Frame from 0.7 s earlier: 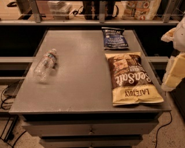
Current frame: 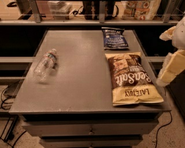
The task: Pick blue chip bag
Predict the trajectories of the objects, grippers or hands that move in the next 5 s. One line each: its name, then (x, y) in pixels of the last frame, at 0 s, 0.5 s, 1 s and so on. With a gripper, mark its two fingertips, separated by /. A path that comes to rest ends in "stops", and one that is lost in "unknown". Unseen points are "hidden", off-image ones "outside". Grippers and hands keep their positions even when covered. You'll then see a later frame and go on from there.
robot gripper: (160, 84)/(160, 75) (145, 72)/(147, 64) (132, 61)/(135, 54) (122, 53)/(126, 47) (120, 52)/(123, 46) (117, 49)/(120, 45) (114, 46)/(117, 43) (112, 46)/(115, 43) (110, 46)/(114, 43) (109, 47)/(113, 44) (111, 45)/(113, 42)

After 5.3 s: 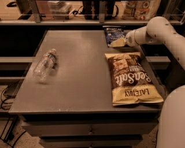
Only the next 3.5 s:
blue chip bag: (116, 36) (117, 34) (117, 34) (115, 31) (113, 28) (112, 25) (111, 23) (111, 16)
robot gripper: (112, 45)/(114, 42) (115, 43)/(116, 41) (116, 42)/(117, 40) (116, 39)/(116, 38) (116, 36)/(116, 35) (115, 33)/(116, 32) (115, 30)/(116, 29) (115, 25)/(115, 24)

